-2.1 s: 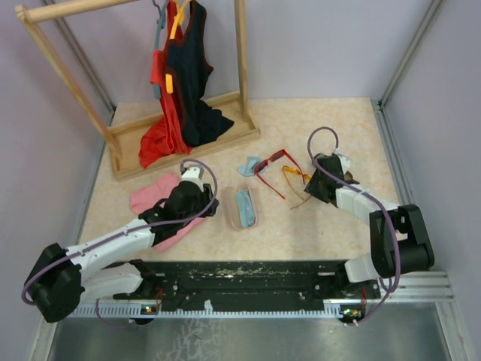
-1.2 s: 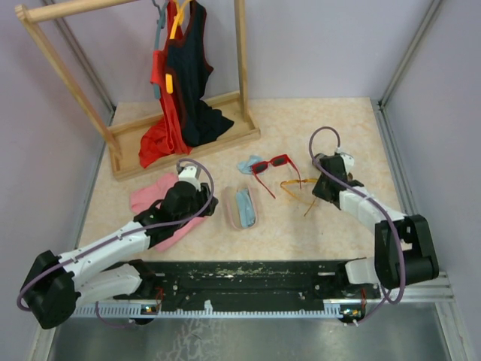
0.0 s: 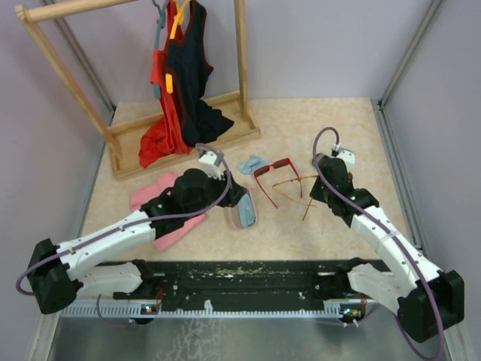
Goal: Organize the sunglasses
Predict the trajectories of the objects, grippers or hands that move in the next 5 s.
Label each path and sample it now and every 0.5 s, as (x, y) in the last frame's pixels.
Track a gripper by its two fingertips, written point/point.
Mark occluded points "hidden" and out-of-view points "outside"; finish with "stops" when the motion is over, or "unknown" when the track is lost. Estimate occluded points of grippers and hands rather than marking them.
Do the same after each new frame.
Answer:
orange sunglasses: (299, 187) (300, 178) (301, 179) (301, 178) (298, 176) (293, 176) (277, 173) (262, 170) (247, 168) (238, 168) (233, 171)
robot's left gripper: (235, 186)/(246, 190) (271, 184)/(291, 188) (279, 181)/(292, 184) (279, 178)/(287, 180) (272, 177)/(277, 178) (269, 175)/(269, 175) (253, 163)/(253, 163) (251, 153)/(251, 153) (249, 155)/(249, 155) (242, 157)/(242, 157) (239, 160)/(239, 160)
robot's right gripper: (315, 188)/(316, 188) (315, 182)/(315, 183) (315, 183)/(315, 183) (316, 187)/(317, 187) (316, 184)/(317, 184) (311, 183)/(316, 184) (312, 171)/(323, 169) (303, 168)/(313, 162) (288, 169)/(294, 162) (260, 164)/(262, 156) (238, 167)/(238, 160)

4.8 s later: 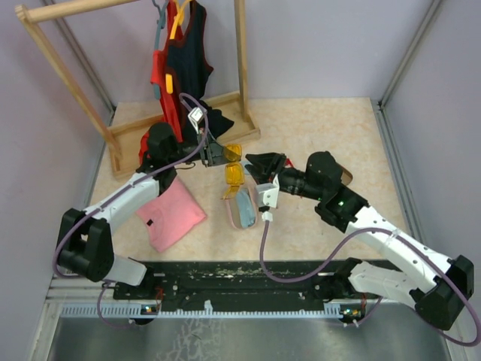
orange sunglasses: (234, 169) (231, 174) (229, 176) (228, 176) (231, 168) (234, 160) (244, 153) (280, 159) (289, 191) (294, 210) (294, 212)
robot's left gripper: (239, 158)/(239, 158) (239, 163)/(239, 163) (239, 165)/(239, 165) (239, 167)/(239, 167) (239, 168)/(239, 168) (236, 170)/(235, 171) (229, 171)/(229, 174) (197, 157)/(208, 159) (188, 159)/(202, 160) stops
robot's right gripper: (244, 165)/(245, 157) (235, 168)/(235, 162) (232, 168)/(232, 162) (230, 167)/(230, 164) (229, 162)/(229, 161) (231, 152)/(231, 152) (247, 141)/(247, 140) (288, 154)/(289, 154) (298, 201)/(299, 200) (300, 210)/(301, 209) (293, 204)/(301, 201)

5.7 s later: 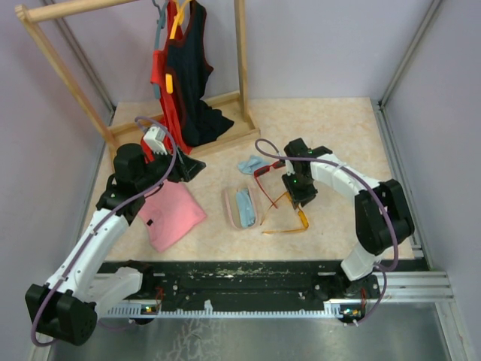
orange sunglasses: (294, 214) (294, 214) (293, 212) (292, 208) (292, 207) (292, 207) (292, 207) (292, 198) (293, 183) (293, 174) (291, 172)
robot's left gripper: (191, 162)/(204, 164) (192, 163)/(204, 165) (192, 163)/(204, 165) (192, 163)/(205, 165) (192, 164)/(205, 165) (193, 164)/(205, 166) (193, 164)/(205, 166) (194, 165)/(206, 166) (222, 164)/(234, 167) (252, 149)/(265, 153) (269, 156)/(282, 162)
robot's right gripper: (295, 208)/(301, 206) (298, 211)/(302, 209) (296, 203)/(298, 203) (293, 197)/(297, 195) (295, 200)/(298, 199) (296, 202)/(298, 201) (296, 202)/(297, 201) (304, 196)/(305, 196) (300, 173)/(300, 173) (302, 171)/(303, 171) (299, 170)/(299, 170)

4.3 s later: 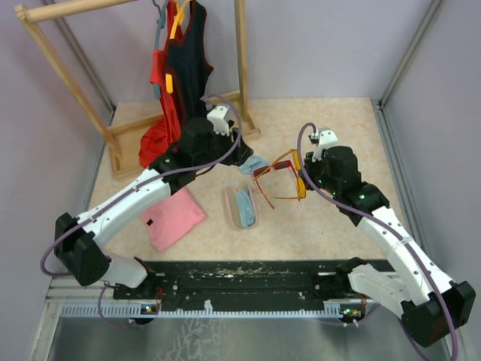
orange sunglasses: (293, 174) (292, 172) (291, 171) (295, 168) (296, 153) (292, 154) (288, 161) (289, 168) (291, 179) (282, 186) (275, 191)
robot's left gripper: (239, 148)/(252, 152) (263, 155)/(276, 160) (273, 164)/(287, 169) (260, 152)/(276, 159) (246, 182)/(246, 182) (264, 174)/(264, 174) (276, 169)/(276, 169) (233, 164)/(244, 168) (215, 197)/(230, 196) (226, 204)/(235, 203) (232, 201)/(240, 200)
robot's right gripper: (301, 172)/(301, 172) (302, 170)/(302, 170) (295, 168)/(295, 168) (304, 169)/(304, 169) (304, 150)/(305, 150) (294, 154)/(294, 154) (282, 162)/(282, 162) (299, 162)/(300, 162) (293, 180)/(294, 180) (290, 182)/(290, 182) (279, 190)/(279, 190)

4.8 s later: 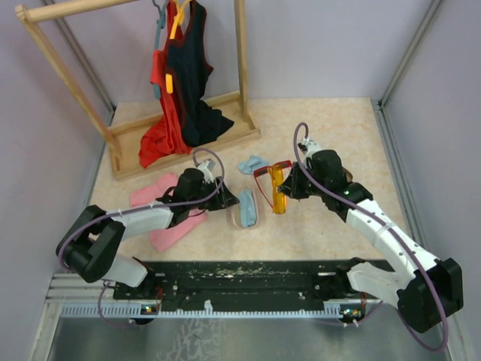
orange sunglasses: (278, 190) (270, 193) (262, 196) (257, 202) (255, 203) stops
robot's left gripper: (230, 202)/(239, 201) (235, 201)/(243, 200) (239, 202)/(247, 202) stops
robot's right gripper: (280, 188)/(280, 188) (273, 192)/(273, 192) (264, 195)/(264, 195) (258, 203)/(258, 203) (256, 204)/(256, 204) (254, 205)/(254, 205) (254, 204)/(257, 204) (258, 200)/(262, 200) (260, 202)/(262, 202) (260, 204)/(262, 203) (258, 206)/(261, 206)

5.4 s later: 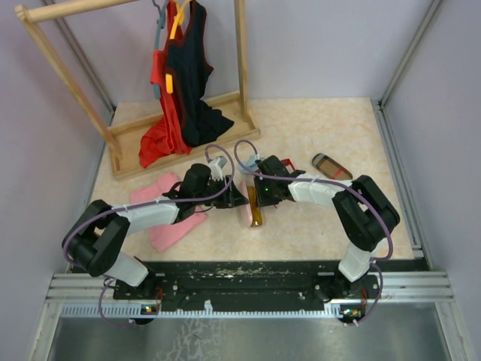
pink glasses case: (252, 205) (252, 205) (250, 206) (249, 206) (248, 205) (247, 204) (247, 205) (248, 206) (248, 206) (240, 200) (228, 190)
robot's left gripper: (241, 201)/(248, 201) (240, 202)/(247, 202) (238, 202)/(246, 202) (238, 202)/(246, 202) (242, 199)/(246, 199) (246, 199)/(251, 200) (241, 199)/(248, 200) (199, 171)/(218, 173) (171, 188)/(194, 191) (169, 191)/(191, 194) (155, 192)/(178, 192)
robot's right gripper: (256, 206)/(261, 205) (258, 198)/(262, 197) (265, 206)/(265, 206) (260, 206)/(260, 206) (259, 206)/(259, 206) (258, 206)/(258, 206) (263, 197)/(266, 197) (252, 196)/(274, 194) (239, 204)/(263, 203) (239, 208)/(254, 207) (205, 183)/(220, 181)

